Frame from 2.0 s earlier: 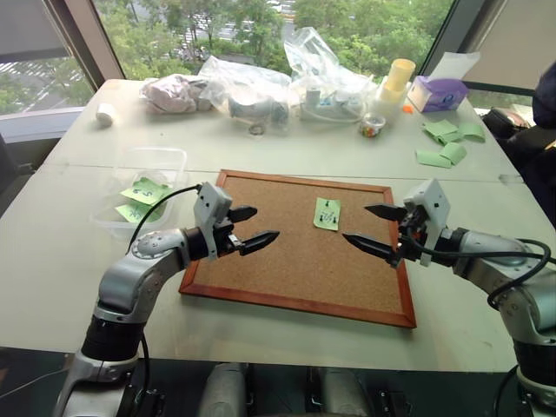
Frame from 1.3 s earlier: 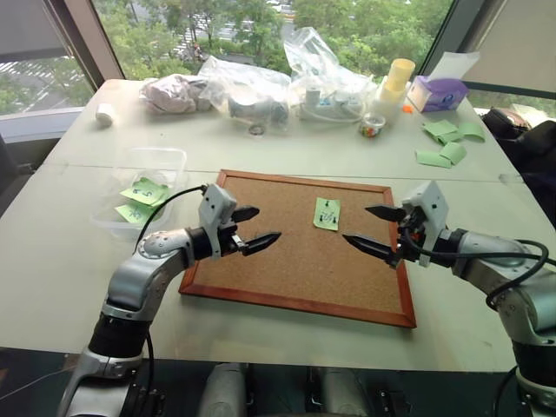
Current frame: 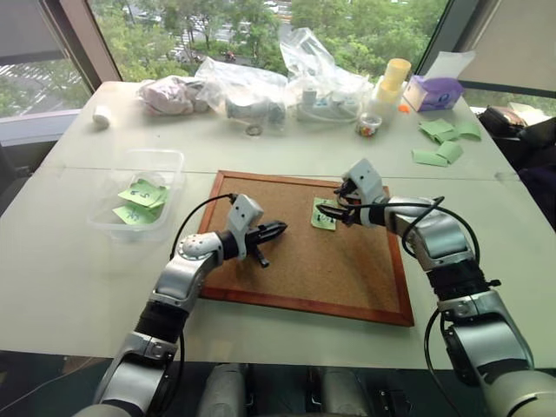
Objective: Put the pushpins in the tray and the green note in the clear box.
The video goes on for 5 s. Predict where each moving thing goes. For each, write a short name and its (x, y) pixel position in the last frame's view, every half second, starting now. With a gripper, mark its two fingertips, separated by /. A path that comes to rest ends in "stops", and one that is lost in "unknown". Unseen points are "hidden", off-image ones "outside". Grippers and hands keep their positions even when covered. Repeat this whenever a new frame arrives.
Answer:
dark pushpin: (325, 202) (322, 202) (364, 170) (413, 204) (409, 215) hidden (406, 217) hidden hidden (406, 216) (406, 216)
dark pushpin: (332, 220) hidden (329, 219) (329, 220) (329, 220) (330, 220) (328, 220) (343, 209) (369, 190) (423, 213) (409, 223)
right gripper: (334, 191)/(315, 206) (322, 201)/(320, 203) (364, 168)/(361, 170) (414, 202)/(411, 204) (416, 210)/(407, 214) (362, 204)/(349, 212) (336, 211)/(323, 221) (346, 205)/(336, 211) (370, 187)/(366, 190) (424, 210)/(421, 213) (425, 211)/(405, 217)

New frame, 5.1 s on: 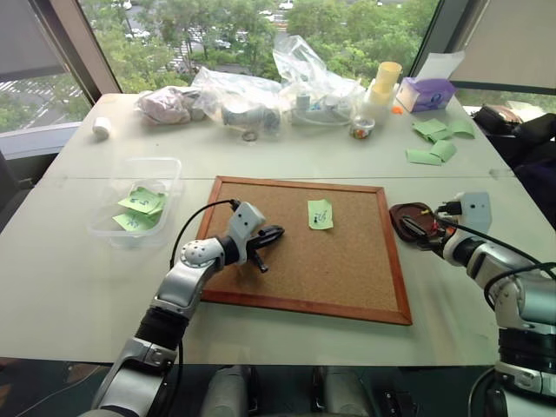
dark pushpin: (315, 220) (315, 220) (314, 220) (315, 215) (328, 204) (368, 208) (406, 215) (414, 220) stops
left gripper: (283, 228)/(285, 230) (282, 228)/(285, 230) (282, 228)/(284, 230) (281, 228)/(282, 230) (278, 220)/(280, 222) (279, 211)/(281, 214) (285, 210)/(287, 213) (287, 209)/(289, 212) stops
right gripper: (425, 211)/(401, 218) (364, 198)/(335, 212) (321, 207)/(301, 220) (316, 212)/(312, 214) (328, 200)/(325, 203) (368, 205)/(366, 207) (413, 208)/(401, 213) (424, 213)/(402, 220) (420, 216)/(393, 226) (416, 217)/(386, 229) (378, 217)/(357, 226)

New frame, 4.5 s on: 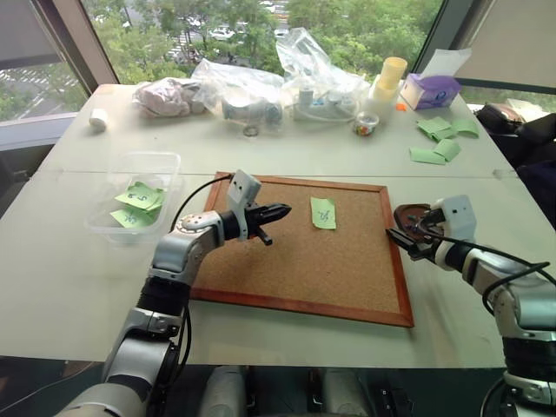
green paper note: (323, 213) (323, 212) (323, 211) (321, 203) (321, 203) (321, 203) (322, 203) (324, 201) (317, 206) (309, 213) (311, 213)
left gripper: (289, 206)/(292, 208) (287, 206)/(289, 209) (285, 206)/(287, 209) (283, 203)/(286, 205) (287, 199)/(289, 202) (287, 200)/(288, 202) (287, 199)/(288, 202) (289, 196)/(291, 199) (298, 191)/(299, 200) (301, 196)/(302, 216) (305, 202)/(306, 216)
right gripper: (416, 217)/(386, 229) (378, 217)/(357, 226) (340, 216)/(328, 222) (325, 211)/(319, 216) (341, 202)/(321, 214) (328, 201)/(308, 215) (331, 201)/(314, 212) (329, 203)/(325, 207) (320, 209)/(316, 213) (315, 216)/(312, 220) (316, 216)/(313, 220)

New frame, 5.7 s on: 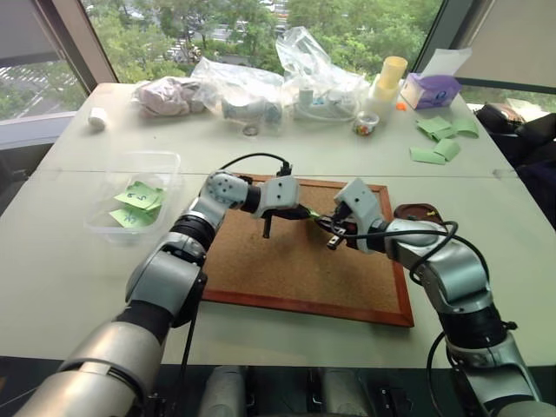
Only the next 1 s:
green paper note: (313, 214) (231, 128) (142, 104)
left gripper: (310, 211)/(310, 215) (226, 134)/(228, 138) (141, 114)/(144, 118)
right gripper: (317, 216)/(314, 220) (329, 218)/(326, 221) (327, 222)/(324, 225)

